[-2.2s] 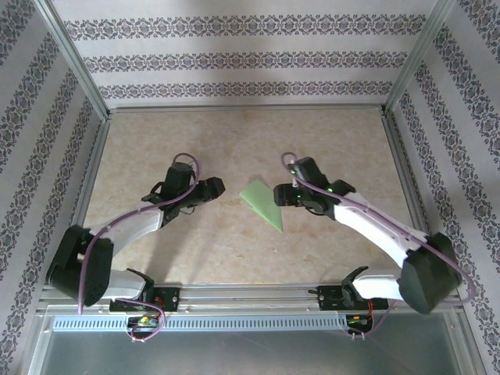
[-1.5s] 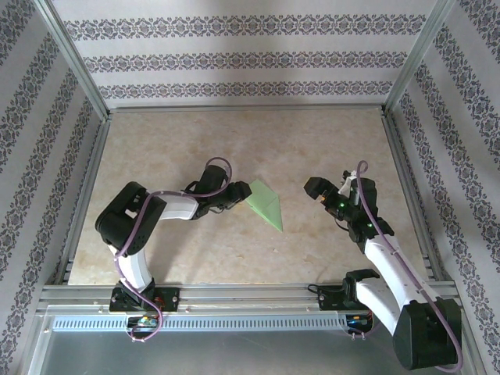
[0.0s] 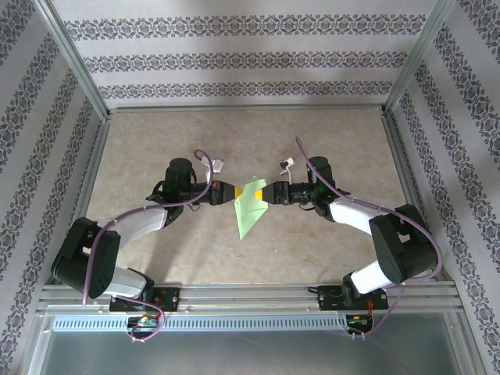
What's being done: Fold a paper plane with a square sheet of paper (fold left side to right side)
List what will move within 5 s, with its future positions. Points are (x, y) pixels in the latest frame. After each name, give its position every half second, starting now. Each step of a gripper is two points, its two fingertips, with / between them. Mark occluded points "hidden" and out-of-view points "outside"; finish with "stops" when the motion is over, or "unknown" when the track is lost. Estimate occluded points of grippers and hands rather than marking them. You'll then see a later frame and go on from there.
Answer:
green folded paper: (249, 206) (251, 211) (254, 214) (258, 216) (261, 218) (262, 218) (269, 216) (276, 214) (278, 214) (278, 211) (277, 209)
robot's left gripper: (241, 191)/(241, 191) (241, 194)/(241, 194) (222, 193)/(230, 194) (251, 219)/(261, 228) (260, 225)/(270, 236) (259, 229)/(262, 233) (261, 233)/(261, 234) (270, 226)/(270, 226) (279, 229)/(279, 229) (278, 224)/(278, 224) (278, 221)/(278, 221)
robot's right gripper: (256, 194)/(261, 195) (257, 193)/(259, 193) (261, 197)/(261, 197) (270, 199)/(270, 199) (271, 201)/(272, 201) (272, 201)/(273, 201) (287, 193)/(292, 197) (304, 200)/(314, 206) (296, 205)/(305, 210) (288, 203)/(295, 207) (281, 202)/(288, 206)

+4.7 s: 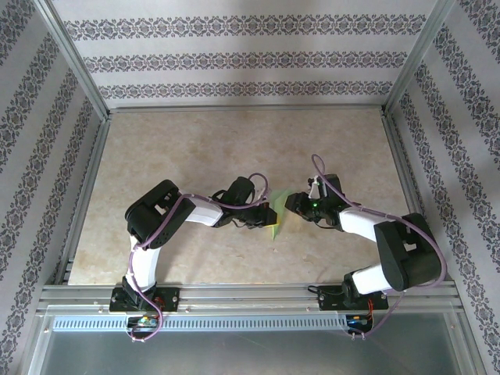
robot's left gripper: (279, 222)/(279, 222) (278, 221)/(278, 221) (277, 221)/(279, 221) (271, 215)/(275, 213) (273, 211)/(276, 210) (271, 212)/(272, 212) stops
robot's right gripper: (285, 204)/(292, 208) (280, 200)/(286, 204) (279, 201)/(284, 205) (279, 202)/(284, 205) (278, 202)/(284, 205) (278, 202)/(284, 205) (278, 201)/(284, 205) (278, 201)/(285, 205) (283, 199)/(283, 199) (281, 201)/(281, 201) (281, 203)/(281, 203)

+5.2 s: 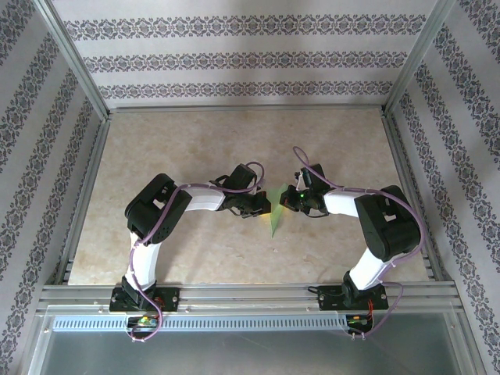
robot's left gripper: (269, 212)/(270, 212) (259, 206)/(262, 205) (272, 214)/(273, 214) (276, 219)/(277, 219) (273, 225)/(273, 224) stops
robot's right gripper: (280, 202)/(281, 203) (280, 202)/(280, 203) (279, 203)/(280, 203) (279, 203)/(279, 203) (279, 202)/(279, 203) (279, 202)/(279, 203) (284, 195)/(284, 195) (280, 203)/(281, 203) (276, 199)/(277, 199) (277, 198)/(277, 198) (284, 187)/(284, 187)

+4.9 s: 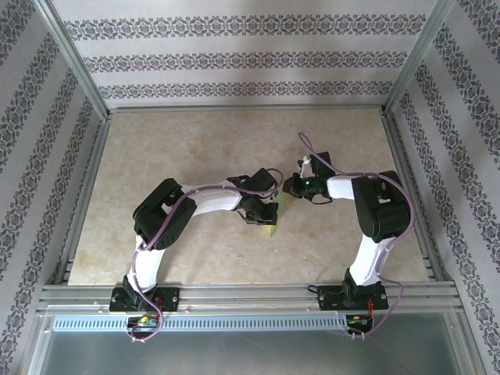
robot's right gripper: (283, 189)/(283, 189) (292, 178)/(292, 179) (283, 201)/(283, 201) (276, 211)/(276, 211) stops

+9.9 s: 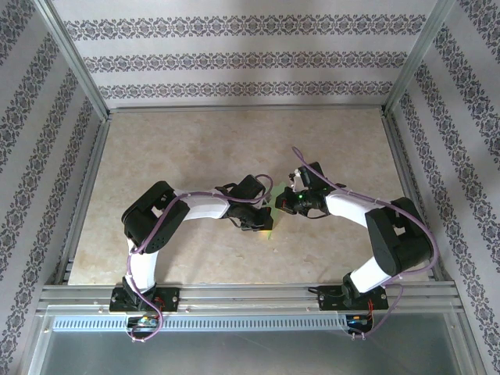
robot's left gripper: (271, 230)/(271, 230) (271, 230)/(271, 230) (271, 230)/(271, 230) (271, 228)/(271, 228) (271, 228)/(271, 228) (271, 228)/(271, 228) (271, 228)/(271, 228) (271, 228)/(271, 228) (277, 217)/(277, 216) stops
robot's right gripper: (275, 206)/(276, 207) (273, 214)/(274, 215) (274, 203)/(274, 203) (274, 199)/(274, 199) (275, 196)/(275, 196) (281, 181)/(281, 181) (281, 177)/(282, 177) (273, 196)/(273, 196) stops

